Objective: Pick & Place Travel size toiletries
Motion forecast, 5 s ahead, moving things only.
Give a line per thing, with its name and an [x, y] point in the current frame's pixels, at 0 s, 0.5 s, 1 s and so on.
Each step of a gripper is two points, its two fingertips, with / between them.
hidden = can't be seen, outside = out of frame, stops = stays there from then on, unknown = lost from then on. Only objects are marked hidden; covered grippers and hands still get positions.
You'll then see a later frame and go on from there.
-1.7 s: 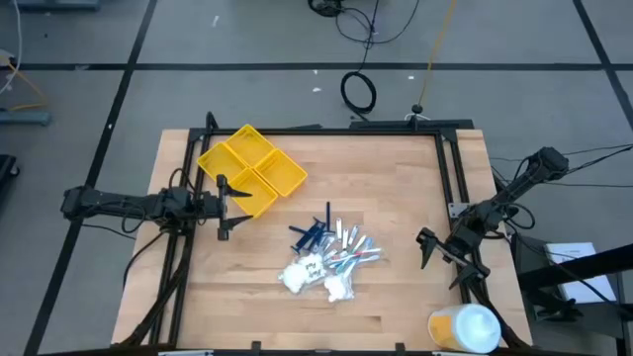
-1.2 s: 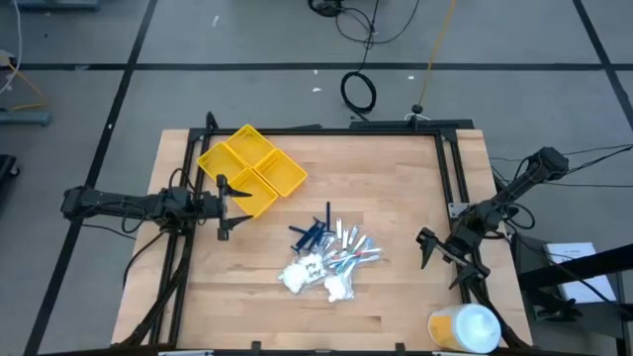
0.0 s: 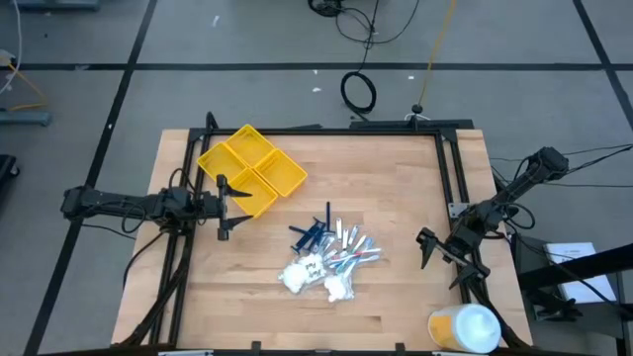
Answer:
red wrapped toothbrush: [354, 256] [354, 256] [354, 256] [354, 256] [354, 256] [353, 255] [353, 254] [350, 249] [332, 218] [324, 199] [320, 197]
robot's left gripper: [254, 197]/[255, 216] [254, 197]/[255, 216] [254, 197]/[255, 216] [254, 197]/[255, 216] [254, 196]/[255, 216] [254, 196]/[255, 216] [254, 196]/[255, 216] [254, 196]/[255, 216] [253, 193]/[253, 211] [259, 189]/[261, 207] [300, 186]/[303, 206]
robot's right gripper: [446, 291]/[420, 273] [450, 285]/[422, 268] [411, 241]/[400, 221] [364, 245]/[368, 221] [363, 256]/[368, 236] [368, 255]/[370, 246] [369, 257]/[369, 255] [355, 246]/[354, 244] [335, 213]/[335, 212] [327, 199]/[327, 198] [322, 199]/[322, 197]

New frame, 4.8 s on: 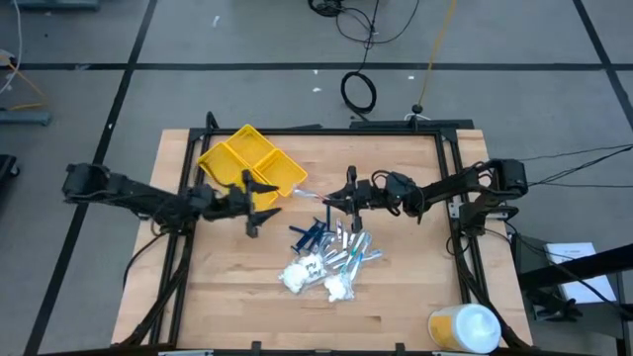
red wrapped toothbrush: [319, 197] [320, 197] [301, 187] [277, 175] [252, 163] hidden hidden hidden [222, 161] stops
robot's left gripper: [283, 189]/[285, 208] [319, 183]/[322, 204] [327, 187]/[328, 196] [321, 186]/[321, 186] [273, 157]/[273, 157] [222, 151]/[222, 151] [214, 156]/[216, 156] [207, 152]/[222, 153] [227, 148]/[241, 155] [260, 165]/[270, 178] [270, 170]/[281, 182]
robot's right gripper: [322, 200]/[322, 198] [322, 199]/[322, 198] [322, 200]/[322, 198] [322, 205]/[322, 197] [329, 209]/[328, 193] [329, 208]/[328, 193] [329, 205]/[329, 190] [329, 205]/[329, 190] [331, 215]/[330, 200] [359, 261]/[354, 246] [364, 270]/[358, 257]

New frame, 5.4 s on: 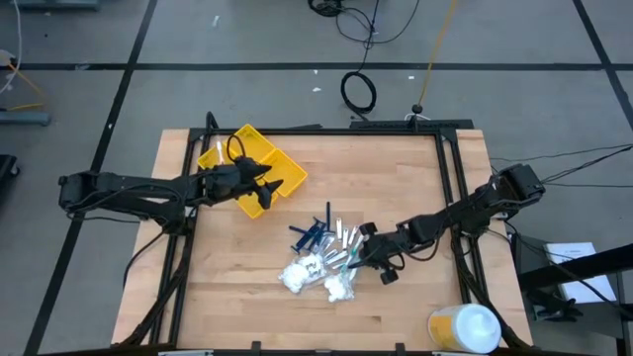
light blue wrapped toothbrush: [351, 256] [340, 240] [328, 225] [319, 219] [319, 219] [320, 220] [321, 222] [321, 219] [290, 197] [252, 171] [215, 144]
robot's left gripper: [273, 167]/[283, 180] [273, 167]/[284, 179] [281, 170]/[289, 185] [310, 194]/[311, 216] [318, 205]/[317, 227] [322, 203]/[322, 225] [332, 201]/[332, 219] [331, 215]/[331, 216] [303, 181]/[303, 182] [242, 150]/[242, 150] [230, 152]/[230, 152]
robot's right gripper: [360, 263]/[358, 259] [352, 262]/[352, 261] [332, 232]/[332, 232] [321, 216]/[321, 216] [321, 215]/[321, 215] [324, 220]/[324, 220] [324, 221]/[324, 221] [324, 220]/[323, 213] [339, 209]/[340, 190] stops

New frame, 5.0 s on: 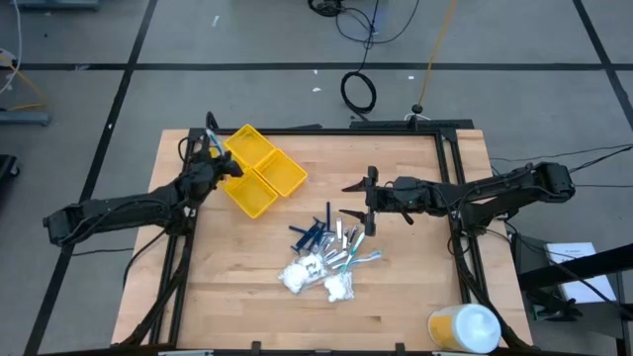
light blue wrapped toothbrush: [215, 144] [216, 149] [223, 157] stops
blue wrapped toothbrush: [357, 261] [357, 261] [357, 261] [357, 261] [357, 261] [356, 257] [353, 247] [349, 237] [340, 219] [336, 215] [335, 214]
robot's left gripper: [230, 152]/[230, 152] [217, 153]/[230, 152] [212, 158]/[230, 159] [235, 149]/[248, 154] [254, 161]/[263, 174] [265, 170]/[274, 185] [274, 171]/[283, 186] [275, 171]/[284, 187] [309, 193]/[311, 213] [331, 199]/[332, 222] [332, 212]/[332, 216]
robot's right gripper: [339, 209]/[341, 191] [339, 209]/[341, 191] [339, 209]/[341, 191] [343, 216]/[343, 198] [361, 266]/[357, 250] [364, 269]/[361, 258] [367, 261]/[367, 259] [360, 245]/[360, 244] [335, 218]/[335, 217] [332, 214]/[331, 213] [331, 214]/[331, 213]

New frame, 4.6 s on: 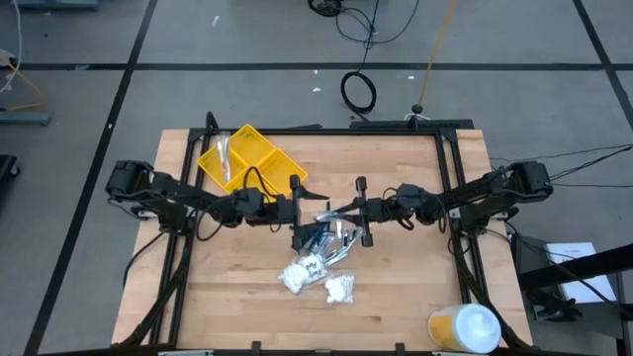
blue wrapped toothbrush: [335, 215] [335, 214] [313, 198] [273, 177] [228, 161] [209, 158] [210, 158] [212, 158] stops
robot's left gripper: [331, 199]/[332, 221] [332, 213]/[332, 214] [329, 202]/[329, 203] [297, 171]/[298, 172] [232, 148]/[232, 148] [215, 154]/[215, 154] [215, 160]/[221, 160] [202, 157]/[220, 156] [217, 150]/[234, 151] [252, 150]/[264, 160] [259, 155]/[272, 164]
robot's right gripper: [331, 214]/[331, 213] [331, 213]/[331, 212] [331, 216]/[331, 200] [339, 215]/[341, 189] [340, 215]/[342, 190] [340, 215]/[342, 190] [340, 215]/[342, 190] [340, 216]/[342, 191] [342, 220]/[343, 196] [359, 241]/[358, 219] [362, 245]/[361, 229]

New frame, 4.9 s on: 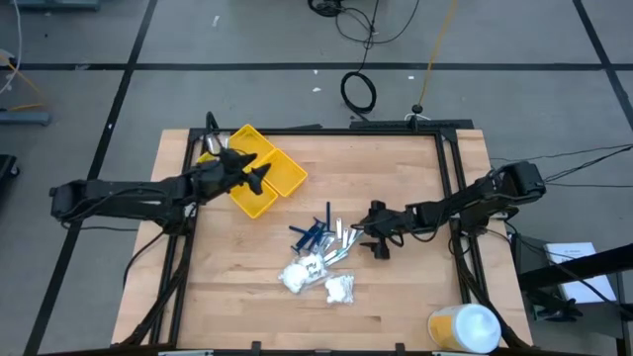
green wrapped toothbrush: [345, 247] [347, 241] [347, 223] [346, 213] [344, 211] [342, 210] [321, 197] [287, 175] [250, 159] [219, 160] [219, 159]
robot's left gripper: [258, 155]/[271, 164] [259, 154]/[272, 164] [275, 161]/[285, 173] [313, 179]/[316, 197] [346, 203]/[346, 222] [347, 204]/[347, 220] [347, 207]/[347, 208] [326, 179]/[326, 180] [254, 150]/[255, 150] [226, 160]/[227, 160] [223, 162]/[229, 162]
robot's right gripper: [361, 245]/[360, 227] [363, 239]/[363, 238] [353, 228]/[353, 226] [339, 213]/[339, 211] [338, 213]/[338, 212] [339, 212]/[339, 211] [339, 212]/[339, 211] [339, 220]/[339, 205] stops

